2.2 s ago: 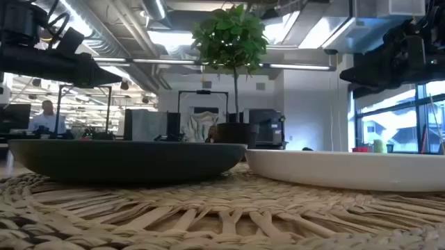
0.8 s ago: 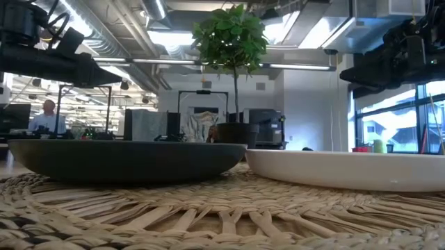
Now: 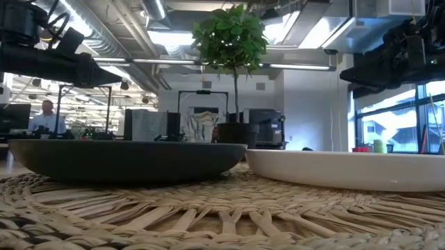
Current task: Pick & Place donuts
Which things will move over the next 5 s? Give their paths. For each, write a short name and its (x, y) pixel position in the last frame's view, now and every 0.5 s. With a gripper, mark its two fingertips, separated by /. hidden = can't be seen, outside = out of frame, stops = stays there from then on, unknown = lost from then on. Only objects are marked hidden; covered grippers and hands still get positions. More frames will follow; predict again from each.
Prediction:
robot's right gripper: (340, 75)/(339, 78) (340, 74)/(339, 79) (338, 76)/(338, 81) (338, 75)/(338, 80) (339, 54)/(337, 72) (344, 14)/(339, 36) (304, 66)/(307, 78) (293, 122)/(301, 129) (291, 150)/(298, 154) (296, 161)/(301, 163) (291, 131)/(292, 132)

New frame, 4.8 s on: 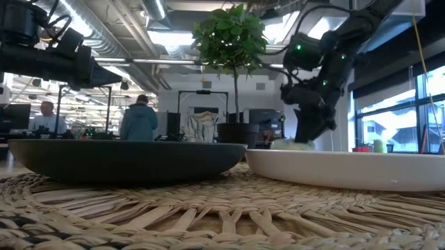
green frosted donut: (292, 147) (294, 106) (310, 118) (315, 141) (319, 144) (319, 144) (321, 148) (321, 150) (318, 153) stops
robot's right gripper: (294, 148)/(295, 149) (295, 111)/(296, 113) (311, 118)/(312, 121) (316, 146)/(317, 148) (319, 147)/(320, 149) (319, 147)/(320, 149) (320, 144)/(322, 151) (316, 143)/(320, 151) (309, 141)/(314, 149) (340, 119)/(346, 127) (348, 141)/(356, 146)

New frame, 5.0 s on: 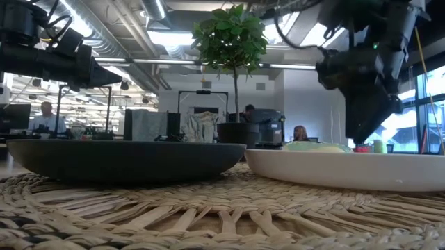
pink frosted donut: hidden hidden hidden hidden hidden hidden (339, 124) (355, 84) (368, 102) (379, 137) (380, 146)
robot's right gripper: (348, 141)/(356, 146) (343, 159)/(353, 160) (341, 158)/(350, 159) (338, 149)/(347, 150) (349, 160)/(358, 159) (352, 166)/(357, 165) (338, 135)/(339, 135) (344, 74)/(345, 76) (373, 111)/(373, 114) (374, 146)/(374, 148) (371, 142)/(369, 147)

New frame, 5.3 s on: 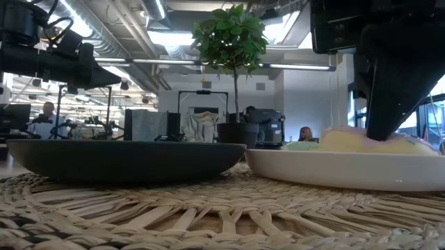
pink frosted donut: (379, 147) (378, 135) (373, 145) (370, 157) stops
yellow donut: hidden hidden hidden hidden hidden hidden hidden hidden hidden (430, 92) (396, 124)
robot's right gripper: (371, 142)/(368, 150) (372, 121)/(369, 133) (368, 133)/(366, 143) (370, 132)/(367, 145) (394, 89)/(391, 105) outside outside outside outside (439, 99)/(439, 101) (387, 127)/(388, 128)

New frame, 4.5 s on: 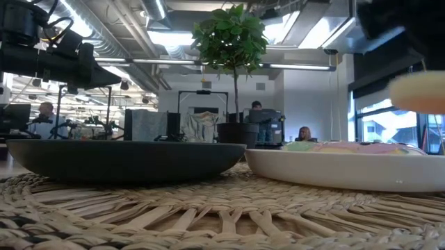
yellow donut: (430, 92) (396, 124) (398, 137) stops
robot's left gripper: (121, 81)/(121, 81) (121, 81)/(121, 81) (121, 81)/(121, 81) (121, 81)/(121, 81) (121, 81)/(121, 81) (122, 81)/(122, 81) (122, 80)/(122, 80) (122, 81)/(122, 80) (120, 83)/(123, 77) (126, 55)/(126, 46) (102, 75)/(103, 67)
robot's right gripper: (439, 99)/(439, 101) (387, 127)/(388, 128) (391, 145)/(392, 145) (392, 144)/(393, 145) (408, 141)/(407, 142) (381, 36)/(378, 54) (297, 1)/(297, 23) (240, 11)/(239, 30) (242, 33)/(241, 49) (279, 16)/(274, 33) (295, 12)/(290, 29)

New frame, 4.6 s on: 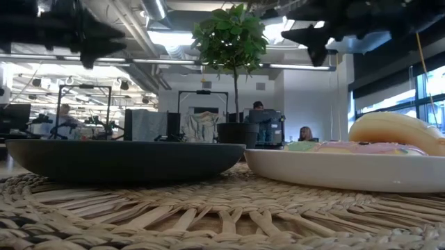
small chocolate sprinkled donut: hidden hidden hidden hidden hidden hidden hidden hidden hidden (118, 121) (154, 120)
robot's left gripper: (128, 45)/(127, 36) (93, 84)/(97, 76) (68, 118)/(74, 114) (48, 139)/(53, 139) (39, 150)/(43, 153) (48, 154)/(52, 156) (45, 154)/(47, 155) (42, 159)/(44, 161) (46, 160)/(47, 161) (134, 113)/(134, 112) (155, 133)/(156, 133)
robot's right gripper: (285, 16)/(281, 34) (295, 13)/(290, 31) (295, 20)/(291, 37) (295, 20)/(291, 37) (295, 20)/(291, 37) (296, 24)/(292, 41) (296, 25)/(292, 42) (296, 25)/(292, 42) (296, 25)/(292, 42) (297, 26)/(293, 43) (297, 29)/(293, 44)

